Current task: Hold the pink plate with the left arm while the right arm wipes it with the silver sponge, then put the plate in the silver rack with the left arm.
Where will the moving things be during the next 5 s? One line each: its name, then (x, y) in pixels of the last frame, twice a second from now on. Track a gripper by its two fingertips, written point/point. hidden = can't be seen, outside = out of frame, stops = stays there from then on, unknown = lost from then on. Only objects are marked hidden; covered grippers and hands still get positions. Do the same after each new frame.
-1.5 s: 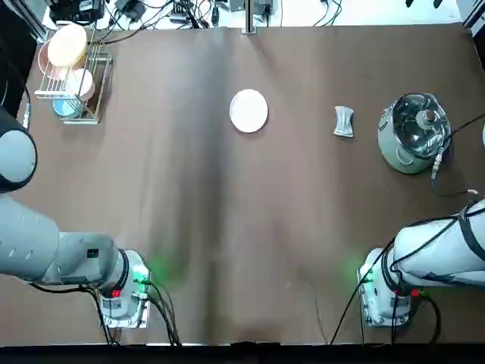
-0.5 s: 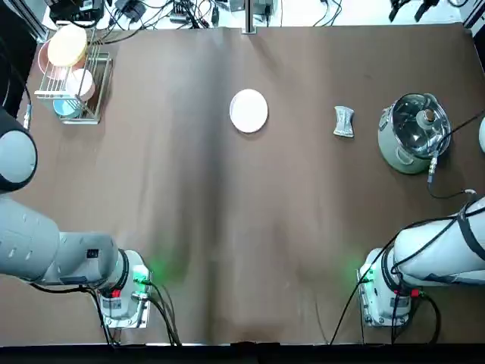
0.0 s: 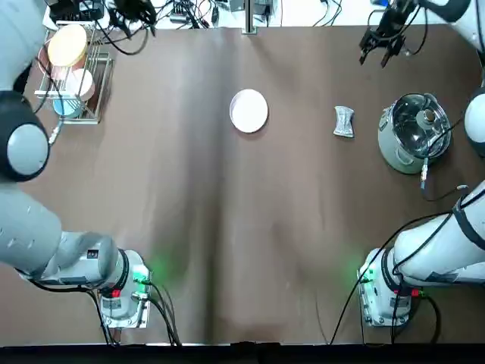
silver sponge: (344, 122) (344, 122) (344, 122) (344, 122) (343, 123) (344, 125) (345, 124) (342, 120) (319, 111) (289, 96) (269, 105)
left gripper: (130, 37)/(155, 36) (157, 59)/(180, 56) (185, 81)/(205, 76) (210, 101)/(228, 95) (216, 104)/(233, 101) (222, 105)/(235, 102) (224, 109)/(236, 105) (229, 113)/(237, 110) (233, 112)/(236, 111) stops
right gripper: (361, 64)/(383, 67) (353, 82)/(372, 85) (345, 100)/(361, 103) (339, 115)/(352, 117) (338, 121)/(349, 124) (342, 124)/(347, 125) (343, 121)/(347, 122) (340, 118)/(344, 119) (318, 107)/(321, 108) (288, 92)/(292, 95) (268, 103)/(271, 105)

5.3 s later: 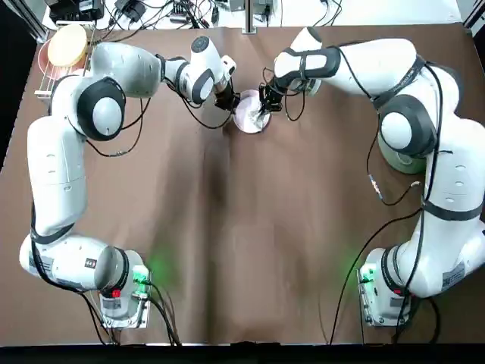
pink plate: (251, 111) (251, 112) (251, 112) (251, 112) (251, 112) (251, 112) (252, 112) (251, 112) (251, 110) (252, 107) (244, 88)
silver sponge: (261, 113) (249, 116) (249, 110) (254, 105) (252, 109) (250, 111) (255, 104) (267, 105) (299, 111) (334, 121) (346, 128)
left gripper: (233, 112)/(236, 110) (233, 113)/(236, 111) (233, 113)/(236, 111) (233, 113)/(236, 111) (233, 113)/(236, 111) (233, 113)/(236, 111) (233, 113)/(236, 111) (233, 113)/(236, 111) (233, 112)/(236, 109) (233, 109)/(236, 107) (224, 91)/(227, 88)
right gripper: (259, 112)/(262, 114) (250, 120)/(253, 121) (249, 109)/(252, 111) (254, 103)/(257, 104) (252, 108)/(255, 110) (250, 112)/(253, 114) (255, 100)/(258, 102) (266, 101)/(269, 103) (298, 107)/(301, 108) (332, 118)/(336, 119) (343, 126)/(349, 127)

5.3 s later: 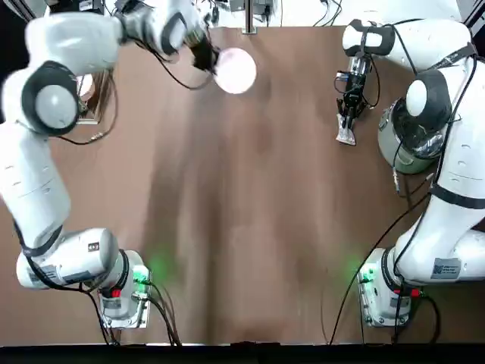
pink plate: (235, 71) (182, 48) (128, 48) (82, 44) (79, 41) (66, 30) (61, 31) (63, 35) (64, 39) (66, 44) (67, 44)
left gripper: (214, 74)/(217, 71) (158, 51)/(161, 48) (106, 50)/(109, 47) (61, 48)/(63, 44) (59, 49)/(62, 46) (46, 46)/(48, 42) (44, 51)/(46, 48) (47, 56)/(50, 53) (48, 59)/(51, 56) (46, 65)/(53, 57) (42, 64)/(53, 41)
right gripper: (343, 127)/(350, 128) (350, 92)/(371, 94) (385, 33)/(410, 37) (415, 1)/(443, 3) (407, 11)/(436, 12) (412, 11)/(441, 11) stops

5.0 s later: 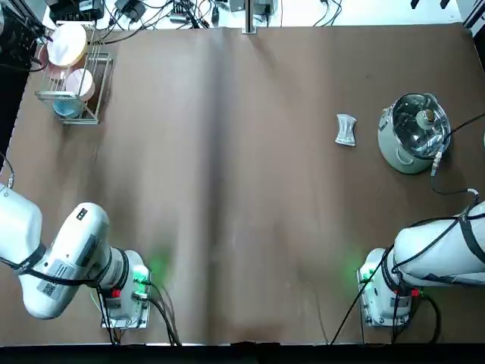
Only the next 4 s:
left gripper: (42, 64)/(53, 41) (38, 49)/(47, 25) outside outside outside outside outside outside outside

